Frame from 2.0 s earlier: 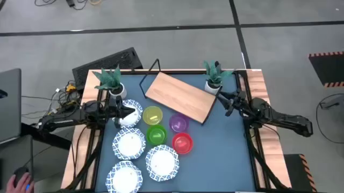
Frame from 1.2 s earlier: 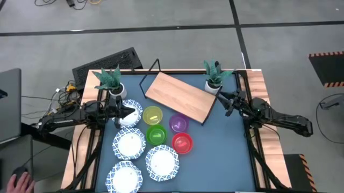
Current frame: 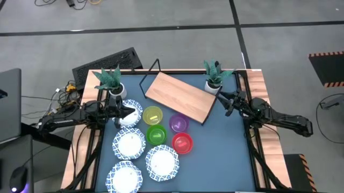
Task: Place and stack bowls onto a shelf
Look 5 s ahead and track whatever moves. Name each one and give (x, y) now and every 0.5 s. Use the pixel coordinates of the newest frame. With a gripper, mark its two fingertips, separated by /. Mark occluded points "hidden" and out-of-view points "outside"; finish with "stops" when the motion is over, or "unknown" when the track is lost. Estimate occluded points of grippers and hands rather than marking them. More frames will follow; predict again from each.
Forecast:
robot's left gripper: (135, 110)/(135, 110) (135, 110)/(135, 110) (135, 110)/(135, 110) (135, 107)/(135, 107) (131, 100)/(131, 100) (126, 93)/(124, 95) (114, 84)/(112, 85) (134, 85)/(135, 87) (136, 97)/(138, 99) (135, 109)/(137, 112) (135, 118)/(137, 121)
robot's right gripper: (217, 97)/(220, 93) (217, 97)/(220, 93) (217, 97)/(220, 93) (217, 97)/(220, 93) (218, 96)/(219, 95) (227, 89)/(225, 88) (254, 78)/(251, 74) (262, 72)/(259, 68) (232, 75)/(236, 71) (227, 80)/(232, 75) (227, 81)/(232, 75)

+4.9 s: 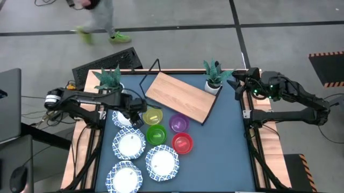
blue patterned white bowl: (127, 114) (127, 114) (128, 113) (127, 113) (125, 114) (135, 113) (164, 80) (170, 83) (184, 87) (193, 94) (197, 98)
robot's left gripper: (135, 116)/(137, 119) (135, 122)/(137, 125) (137, 122)/(138, 123) (136, 123)/(136, 123) (133, 122)/(133, 122) (141, 123)/(141, 123) (164, 93)/(164, 93) (169, 95)/(169, 95) (176, 95)/(176, 95) (187, 102)/(187, 102) (189, 107)/(189, 107)

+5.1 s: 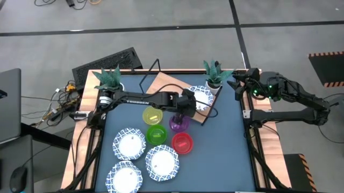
robot's left gripper: (189, 108)/(189, 108) (188, 107)/(188, 107) (192, 112)/(191, 114) (192, 104)/(190, 109) (177, 106)/(176, 112) (152, 112)/(151, 118) (136, 122)/(136, 128) (134, 127)/(134, 132) (141, 130)/(140, 136) (143, 132)/(141, 138) (141, 134)/(140, 136)

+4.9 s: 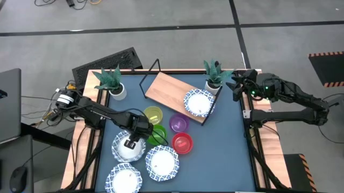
blue patterned white bowl: (128, 146) (130, 145) (133, 139) (146, 120) (172, 90) (190, 85) (196, 94) (198, 96) (200, 98) (201, 102) (202, 105)
robot's left gripper: (142, 134)/(140, 137) (136, 133)/(136, 133) (132, 126)/(132, 126) (138, 112)/(138, 112) (158, 80)/(158, 80) (178, 84)/(178, 84) (183, 88)/(183, 88) (185, 89)/(185, 89) (187, 94)/(187, 94) (189, 97)/(189, 97) (189, 97)/(193, 98)

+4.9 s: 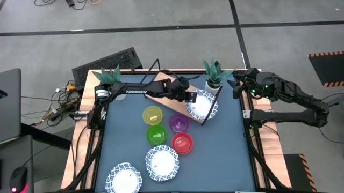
blue patterned white bowl: (124, 181) (124, 181) (124, 181) (124, 181) (124, 181) (124, 181) (124, 181) (125, 182) (125, 178) (125, 172) (150, 121)
robot's left gripper: (189, 97)/(192, 98) (184, 95)/(190, 96) (150, 110)/(152, 117) (137, 145)/(136, 154) (135, 159)/(132, 168) (136, 164)/(132, 173) (135, 166)/(131, 174) (135, 168)/(134, 168) (129, 166)/(129, 166) (121, 156)/(121, 156) (137, 118)/(137, 118)

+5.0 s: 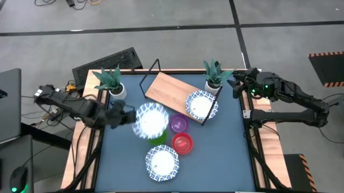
blue patterned white bowl: (150, 121) (167, 104) (186, 92) (197, 94) (200, 98) (202, 100) (204, 101) (204, 102) (205, 105) stops
robot's left gripper: (137, 118)/(137, 118) (154, 96)/(154, 96) (175, 84)/(175, 84) (186, 86)/(186, 86) (189, 92)/(189, 92) (192, 95)/(192, 95) (192, 95)/(192, 95) (191, 95)/(191, 95) (192, 98)/(192, 98) (190, 95)/(195, 98) (186, 90)/(190, 93)
robot's right gripper: (227, 80)/(233, 76) (227, 80)/(233, 76) (227, 80)/(233, 76) (227, 80)/(233, 76) (227, 80)/(233, 75) (228, 80)/(233, 75) (228, 80)/(233, 75) (228, 80)/(233, 75) (227, 80)/(233, 75) (228, 80)/(233, 76) (230, 94)/(237, 92)

